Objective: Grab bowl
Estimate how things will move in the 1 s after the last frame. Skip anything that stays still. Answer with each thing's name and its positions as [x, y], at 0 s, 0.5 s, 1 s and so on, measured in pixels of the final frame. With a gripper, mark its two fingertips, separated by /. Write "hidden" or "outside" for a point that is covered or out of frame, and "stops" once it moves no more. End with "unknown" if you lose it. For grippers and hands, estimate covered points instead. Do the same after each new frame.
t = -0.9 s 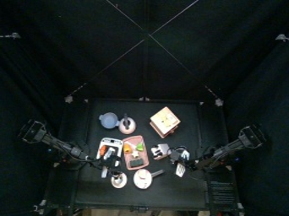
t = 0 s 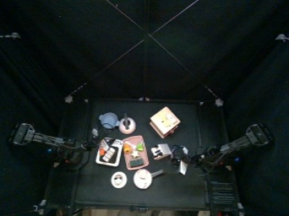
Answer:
left gripper: [108, 149]/[97, 131] [105, 137]/[92, 124] [106, 138]/[93, 125]

